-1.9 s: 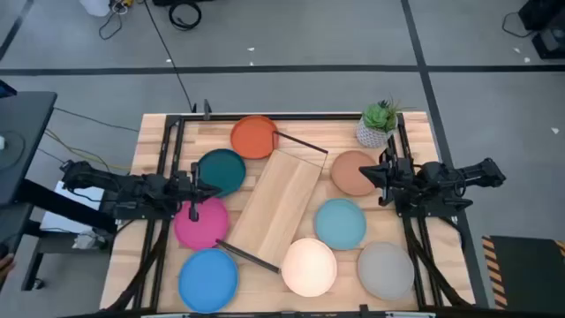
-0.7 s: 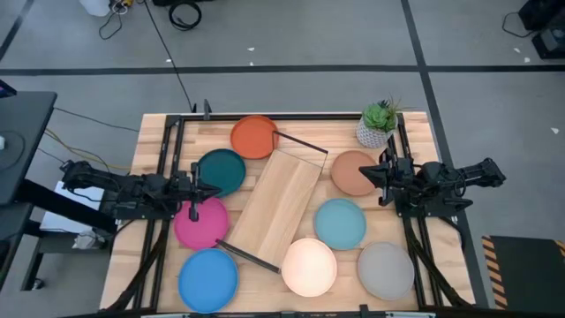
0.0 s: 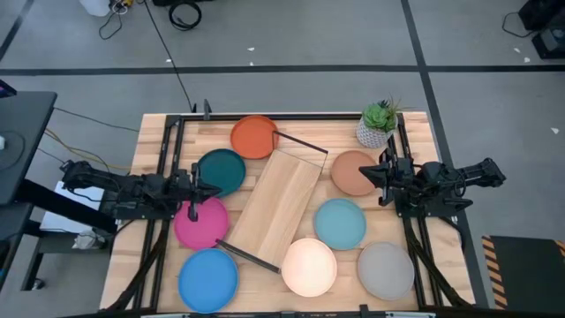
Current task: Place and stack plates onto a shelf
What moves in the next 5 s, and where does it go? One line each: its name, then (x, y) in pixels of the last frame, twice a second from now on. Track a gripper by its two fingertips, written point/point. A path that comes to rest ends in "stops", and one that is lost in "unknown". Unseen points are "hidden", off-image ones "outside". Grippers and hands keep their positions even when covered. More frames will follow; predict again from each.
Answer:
tan plate: (355, 172) (355, 172) (355, 172) (355, 172) (355, 172) (353, 175) (336, 175) (316, 174) (295, 172) stops
robot's left gripper: (222, 190)/(222, 190) (220, 187)/(220, 187) (219, 178)/(219, 179) stops
robot's right gripper: (359, 168)/(359, 167) (361, 164)/(361, 164) (344, 180)/(344, 179) (343, 192)/(345, 187) (343, 192)/(345, 186) (345, 193)/(346, 193) (328, 214)/(328, 214) (293, 206)/(293, 205) (296, 200)/(296, 196) (322, 235)/(321, 226) (343, 256)/(342, 244)

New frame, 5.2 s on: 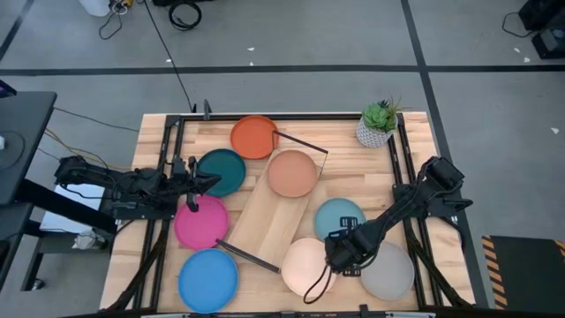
light blue plate: (340, 223) (328, 208) (316, 192) (305, 181) (295, 173) (291, 171) (292, 171) (292, 171) (292, 171) (293, 171) (296, 168)
robot's right gripper: (345, 254)/(344, 244) (354, 243)/(354, 243) (340, 221)/(340, 220) (303, 200)/(303, 200) (300, 194)/(299, 193) (301, 202)/(301, 197) (312, 179)/(312, 175) (307, 178)/(308, 173) (307, 183)/(307, 178) (311, 194)/(311, 188) (311, 189)/(311, 189)

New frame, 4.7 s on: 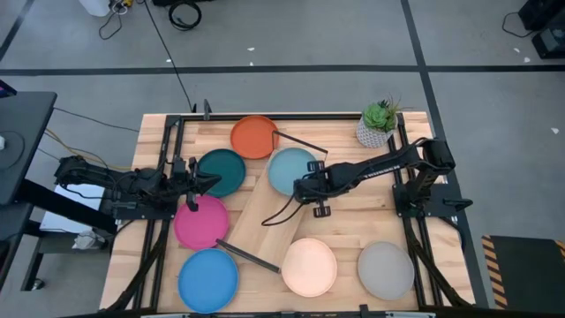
cream plate: (309, 267) (309, 267) (309, 267) (309, 267) (309, 266) (318, 258) (334, 233) (306, 192) (297, 167) (296, 171) (297, 173)
robot's right gripper: (311, 192)/(311, 188) (308, 188)/(308, 188) (311, 212)/(311, 209) (320, 263)/(317, 257) (329, 291)/(325, 282) (332, 285)/(330, 281) (347, 260)/(347, 259) (315, 220)/(315, 219) (300, 189)/(300, 189) (297, 201)/(296, 197) (308, 224)/(307, 218)

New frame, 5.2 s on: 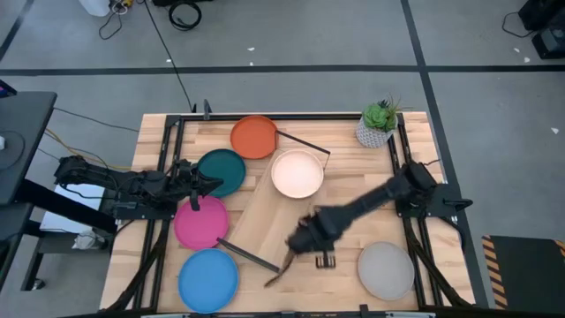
grey plate: (386, 270) (385, 270) (385, 270) (385, 269) (344, 222) (308, 192) (299, 181) (298, 174) stops
robot's right gripper: (323, 246)/(323, 239) (352, 267)/(356, 260) (359, 277)/(364, 270) (356, 274)/(361, 268) (345, 254)/(345, 253) (319, 221)/(319, 220) (309, 197)/(308, 195) (309, 191)/(309, 185) (319, 183)/(320, 178) (324, 195)/(325, 191) (321, 187)/(322, 184)

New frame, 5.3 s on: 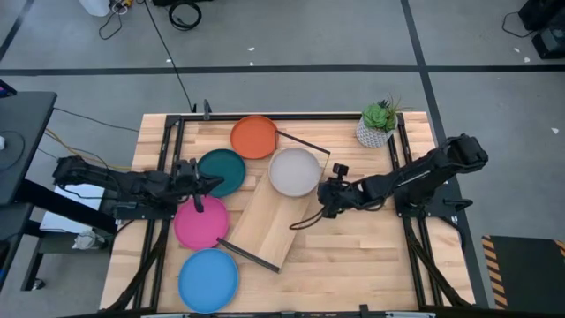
dark teal plate: (221, 172) (221, 172) (221, 172) (225, 173) (234, 177) (244, 180) (253, 197) (261, 216) (266, 224) stops
robot's left gripper: (224, 178)/(225, 178) (229, 184)/(230, 185) (235, 184)/(238, 190) (237, 182)/(241, 190) (234, 187)/(234, 187) (243, 199)/(243, 199) (259, 223)/(260, 224) (273, 231)/(273, 231) (277, 230)/(281, 239) (260, 186)/(262, 192) (250, 159)/(251, 165)
robot's right gripper: (319, 187)/(320, 183) (318, 196)/(319, 192) (316, 197)/(316, 193) (317, 203)/(318, 199) (317, 206)/(318, 203) (316, 207)/(317, 203) (316, 208)/(317, 204) stops

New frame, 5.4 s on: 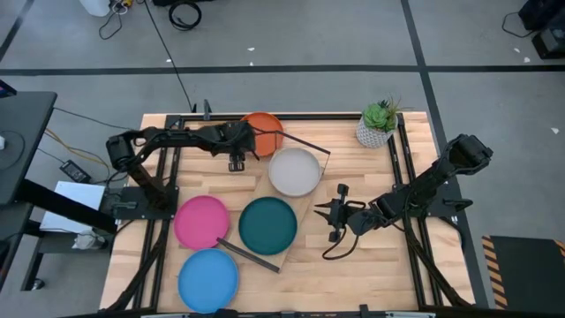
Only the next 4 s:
orange plate: (259, 134) (255, 135) (241, 140) (240, 165) (251, 218) (261, 222) (268, 224) stops
robot's left gripper: (243, 143)/(244, 153) (242, 149)/(242, 152) (236, 160)/(236, 160) (249, 184)/(249, 184) (255, 242)/(255, 242) (260, 242)/(261, 246) (256, 221)/(257, 230) (260, 212)/(260, 216) (223, 190)/(224, 192)

